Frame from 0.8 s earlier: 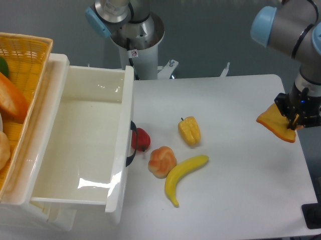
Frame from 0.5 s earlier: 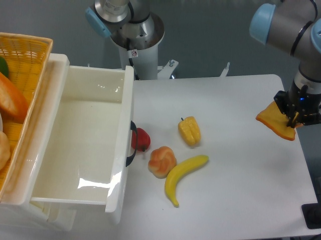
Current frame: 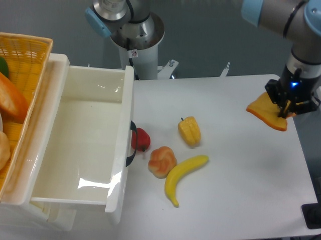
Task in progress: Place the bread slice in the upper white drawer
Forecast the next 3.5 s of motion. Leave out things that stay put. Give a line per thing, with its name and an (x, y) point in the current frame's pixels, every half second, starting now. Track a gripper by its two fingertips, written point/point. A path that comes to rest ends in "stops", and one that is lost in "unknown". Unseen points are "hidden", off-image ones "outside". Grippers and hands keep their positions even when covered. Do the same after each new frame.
bread slice: (268, 112) (232, 106) (180, 115) (128, 124) (99, 149) (77, 176) stops
gripper: (289, 116)/(289, 116) (250, 112)/(250, 112) (191, 121)/(191, 121) (146, 128)/(146, 128) (122, 138)/(114, 137) (130, 140)/(94, 130) (166, 143)/(130, 134) (215, 136)/(181, 126)

